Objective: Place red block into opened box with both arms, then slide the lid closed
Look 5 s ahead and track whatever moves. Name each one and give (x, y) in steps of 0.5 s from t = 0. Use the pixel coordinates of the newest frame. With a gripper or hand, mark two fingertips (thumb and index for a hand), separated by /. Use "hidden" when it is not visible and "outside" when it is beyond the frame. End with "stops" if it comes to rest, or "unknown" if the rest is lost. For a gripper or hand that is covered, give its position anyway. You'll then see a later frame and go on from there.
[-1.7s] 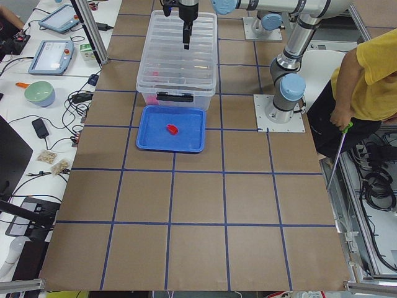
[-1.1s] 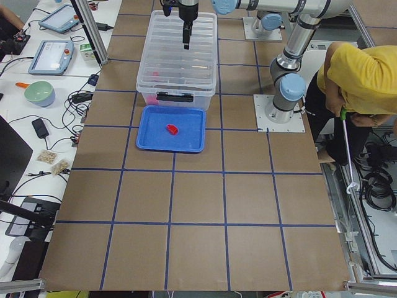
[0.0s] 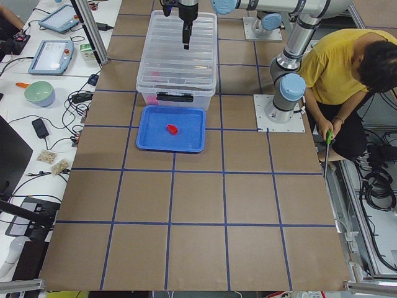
clear ribbed plastic lid: (179, 49) (179, 48) (179, 47) (180, 42) (181, 35) (182, 29) (182, 26) stops
green-handled grabber stick: (327, 158) (327, 153) (326, 148) (325, 146) (323, 145) (321, 144) (323, 142) (324, 140) (325, 138) (329, 135) (338, 131)
hand on the left: (332, 132)/(326, 139) (333, 124)/(326, 133) (334, 117)/(326, 127) (332, 117)/(324, 126) (329, 118)/(322, 127) (326, 119)/(320, 128) (330, 118)/(323, 129) (330, 119)/(324, 130) (331, 119)/(325, 130) (330, 121)/(325, 130) (327, 123)/(325, 130)
hand on the right: (332, 129)/(332, 138) (331, 118)/(332, 130) (330, 108)/(332, 122) (328, 107)/(331, 122) (326, 109)/(328, 123) (324, 110)/(326, 124) (326, 109)/(329, 125) (327, 111)/(330, 126) (329, 112)/(331, 127) (336, 110)/(338, 123) (350, 104)/(352, 113)
robot's left gripper: (187, 50)/(189, 37) (187, 50)/(189, 37) (187, 50)/(189, 37) (187, 50)/(189, 37) (187, 50)/(189, 37) (187, 49)/(189, 37) (187, 49)/(189, 37) (187, 50)/(189, 37) (184, 57)/(189, 44) (181, 94)/(187, 79) (173, 122)/(182, 108)
robot's right gripper: (181, 14)/(183, 6) (181, 15)/(183, 7) (181, 16)/(182, 8) (181, 11)/(182, 4) (181, 7)/outside (182, 3)/outside (182, 1)/outside outside outside stops

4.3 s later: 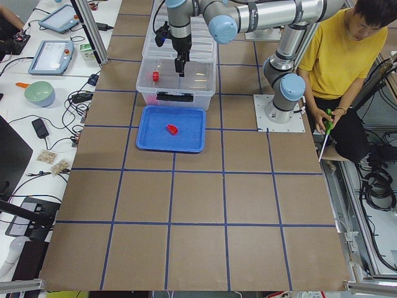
red block: (172, 129) (172, 129) (172, 129) (172, 129) (172, 129) (170, 129) (168, 124) (170, 100) (171, 77) (173, 75) (176, 81)
green-handled grabber stick: (325, 137) (334, 133) (338, 127) (334, 116) (329, 106) (330, 104) (333, 107) stops
hand on the left: (331, 120)/(325, 130) (328, 122)/(325, 130) (326, 123)/(325, 129) (324, 123)/(325, 128) (322, 123)/(325, 127) (318, 123)/(321, 129) (314, 124)/(315, 131) (316, 122)/(314, 129) (317, 120)/(314, 127) (318, 119)/(315, 125) (319, 118)/(316, 124)
hand on the right: (330, 113)/(331, 127) (344, 107)/(346, 117) (351, 101)/(353, 108) (346, 94)/(346, 102) (342, 87)/(339, 96) (344, 86)/(341, 96) (350, 89)/(348, 99) (353, 94)/(353, 104) (355, 99)/(359, 109) (354, 101)/(359, 110) (352, 102)/(357, 111)
robot's left gripper: (182, 76)/(187, 62) (176, 111)/(184, 97) (173, 129)/(181, 115) (172, 134)/(180, 120) (173, 136)/(179, 122) (173, 135)/(178, 127) (170, 132)/(173, 127) (170, 113)/(173, 108) (175, 76)/(177, 71) (179, 82)/(181, 78) (183, 88)/(184, 84)

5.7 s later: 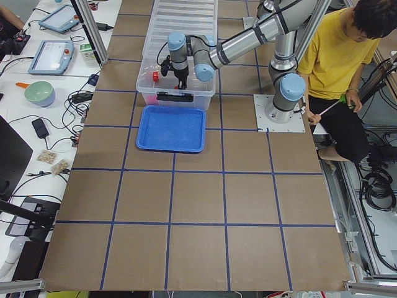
clear ribbed plastic lid: (182, 24) (182, 24) (182, 24) (182, 24) (182, 24) (182, 24) (182, 24) (182, 24) (182, 26) (182, 29) (181, 36)
hand on the left: (319, 117)/(317, 122) (316, 123)/(314, 129) stops
hand on the right: (349, 104)/(355, 111) (348, 103)/(354, 109) (348, 103)/(353, 109) (359, 76)/(366, 79) (374, 44)/(383, 41) (375, 39)/(385, 35) (374, 40)/(383, 34) (373, 41)/(382, 36) stops
robot's left gripper: (184, 93)/(185, 88) (183, 95)/(185, 87) (176, 89)/(179, 77) (176, 67)/(179, 54) (183, 51)/(185, 38) stops
robot's right gripper: outside outside outside outside outside outside outside outside outside (189, 1)/outside (188, 5)/outside

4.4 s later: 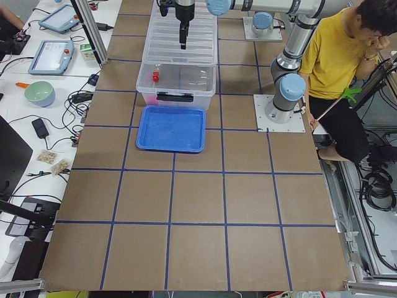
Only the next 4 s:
clear ribbed plastic lid: (182, 28) (181, 34) (181, 41) (180, 44) (180, 46) stops
hand on the right: (373, 42)/(381, 37) (373, 42)/(382, 37) (374, 43)/(383, 38) (374, 43)/(383, 38) (374, 43)/(382, 38) (374, 43)/(382, 38) (372, 49)/(380, 48) (370, 57)/(377, 60) (368, 63)/(375, 70)
robot's right gripper: (189, 1)/outside (188, 4)/outside (187, 9)/(187, 1) (186, 13)/(186, 5) (186, 15)/(186, 7) (183, 10)/(183, 2) outside outside outside

